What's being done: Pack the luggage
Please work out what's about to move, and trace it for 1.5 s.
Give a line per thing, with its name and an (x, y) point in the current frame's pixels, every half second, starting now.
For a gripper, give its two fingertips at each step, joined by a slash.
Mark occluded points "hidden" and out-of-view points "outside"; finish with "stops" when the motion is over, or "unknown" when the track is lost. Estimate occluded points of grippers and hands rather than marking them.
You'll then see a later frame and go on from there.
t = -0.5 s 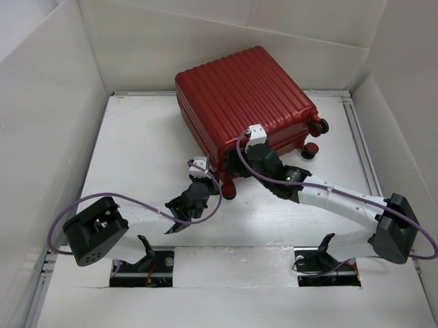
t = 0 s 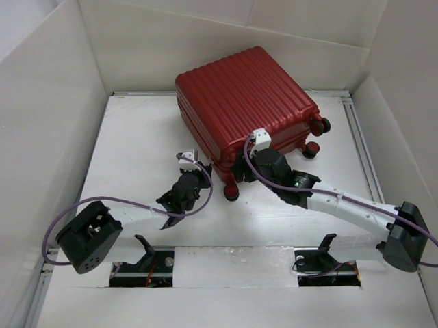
robot's left gripper: (208, 166)/(210, 166) (190, 158)/(198, 156) (173, 161)/(193, 157) (184, 164)/(202, 166)
robot's right gripper: (233, 166)/(247, 162) (238, 171)/(255, 164) (262, 160)/(285, 153) (362, 157)/(374, 163)

